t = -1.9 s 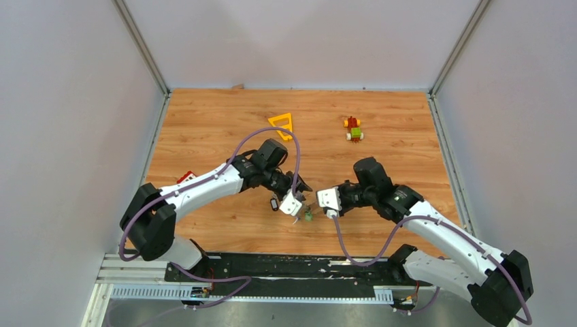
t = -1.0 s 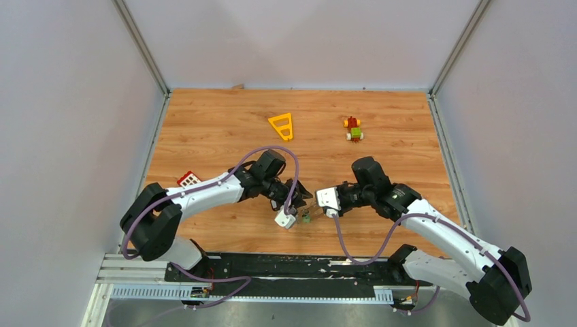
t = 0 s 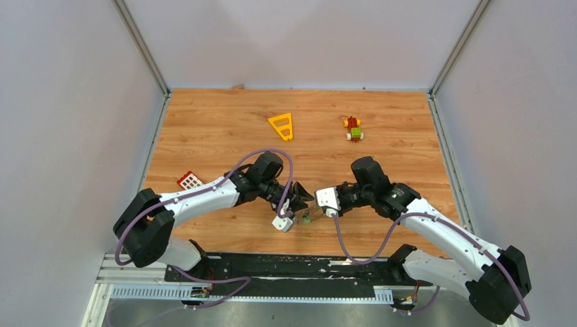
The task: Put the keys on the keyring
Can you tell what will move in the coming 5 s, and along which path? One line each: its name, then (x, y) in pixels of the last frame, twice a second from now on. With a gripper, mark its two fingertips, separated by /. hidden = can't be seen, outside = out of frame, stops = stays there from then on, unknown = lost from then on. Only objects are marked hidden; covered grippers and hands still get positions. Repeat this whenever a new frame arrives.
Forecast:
keyring with keys and coloured tags: (307, 215) (307, 215) (307, 215) (307, 215) (305, 214) (292, 206) (280, 199) (267, 192) (254, 185) (241, 177) (238, 173)
left gripper: (314, 199)/(307, 207) (315, 199)/(309, 206) (316, 200)/(310, 206) (316, 200)/(312, 205) (313, 199)/(311, 201) (299, 193)/(297, 195) (285, 186)/(283, 188) (270, 180)/(269, 182) (256, 173)/(254, 175) (242, 166)/(240, 169) (236, 163)/(234, 165)
right gripper: (316, 207)/(318, 210) (316, 207)/(318, 210) (316, 207)/(318, 210) (316, 207)/(318, 210) (316, 206)/(317, 210) (311, 203)/(312, 208) (306, 199)/(307, 206) (301, 196)/(302, 203) (296, 193)/(297, 201) (291, 189)/(292, 199) (284, 190)/(286, 199)

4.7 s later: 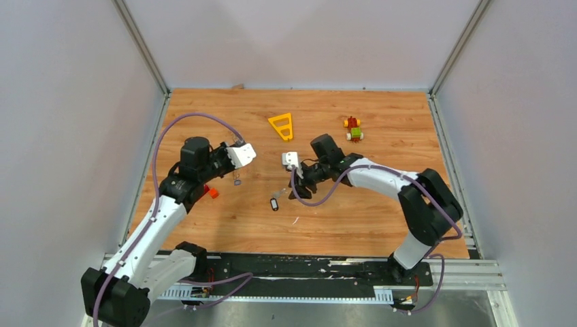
right gripper: (289, 188)/(290, 198) (281, 191)/(283, 199) (272, 193)/(275, 200) (272, 196)/(275, 201) (276, 198)/(279, 202) (276, 199)/(280, 202) (276, 199)/(280, 202) (277, 197)/(281, 201) (277, 196)/(281, 199) stops

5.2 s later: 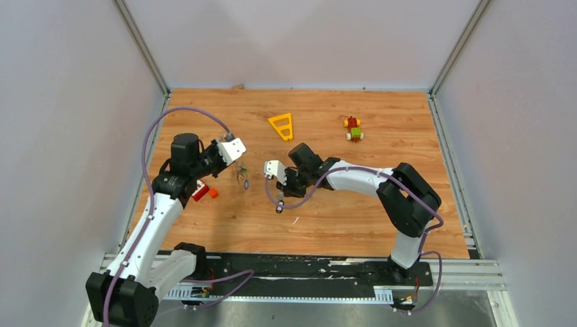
key with black tag: (280, 204) (283, 203) (285, 202) (287, 200) (290, 199) (292, 198) (294, 197) (297, 195) (299, 194) (302, 193) (304, 192)
right gripper: (279, 191)/(282, 195) (281, 191)/(284, 194) (282, 190)/(285, 193) (284, 189)/(286, 193) (285, 188)/(288, 192) (286, 187)/(289, 191) (288, 186)/(291, 190) (289, 186)/(292, 189) (290, 185)/(294, 188) stops

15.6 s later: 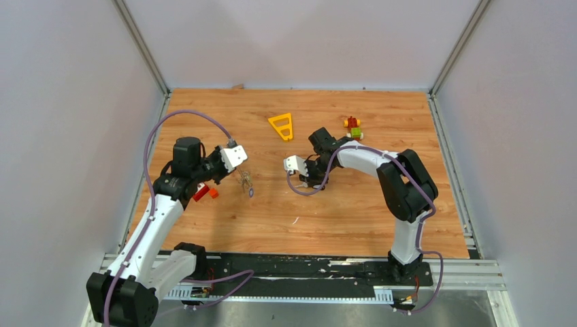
keyring with keys and coloured tags: (246, 182) (246, 182) (248, 183) (248, 183) (249, 183) (249, 183) (248, 183) (248, 183) (255, 186) (269, 190) (281, 193)
key with black tag: (313, 187) (316, 188) (315, 199) (313, 200) (312, 200) (312, 200) (312, 200) (311, 200) (309, 197) (305, 190) (301, 184)
left gripper: (240, 169)/(238, 172) (240, 169)/(238, 172) (241, 169)/(239, 172) (241, 169)/(239, 172) (241, 169)/(239, 172) (241, 169)/(239, 172) (241, 169)/(239, 172) (241, 169)/(239, 172) (248, 169)/(247, 172) (263, 170)/(261, 173) (275, 171)/(274, 174)
right gripper: (303, 182)/(306, 186) (305, 182)/(308, 186) (304, 188)/(309, 194) (301, 188)/(307, 196) (301, 190)/(308, 197) (302, 192)/(308, 198) (302, 192)/(307, 197) (302, 192)/(306, 197) (302, 189)/(305, 193) (302, 183)/(305, 187) (302, 178)/(304, 182)

